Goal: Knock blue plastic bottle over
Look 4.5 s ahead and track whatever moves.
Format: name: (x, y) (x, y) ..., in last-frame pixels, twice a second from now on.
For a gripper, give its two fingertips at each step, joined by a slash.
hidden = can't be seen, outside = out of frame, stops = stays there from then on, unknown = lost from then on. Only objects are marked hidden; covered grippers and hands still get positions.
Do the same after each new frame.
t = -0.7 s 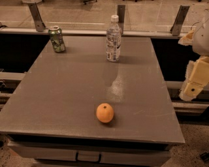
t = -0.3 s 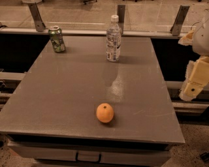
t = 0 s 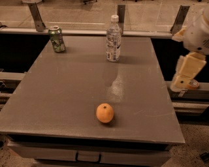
clear plastic water bottle: (114, 40) (114, 40) (114, 40) (114, 40) (111, 40) (100, 45) (81, 58) (71, 73) (70, 81) (70, 84)
robot gripper: (175, 89)/(173, 38) (153, 72)/(157, 31) (137, 63)/(142, 28) (124, 60)/(129, 29) (114, 60)/(117, 31) (107, 62)/(107, 33) (103, 64)/(101, 34) (103, 64)/(100, 34) (114, 59)/(113, 25) (123, 53)/(123, 17)

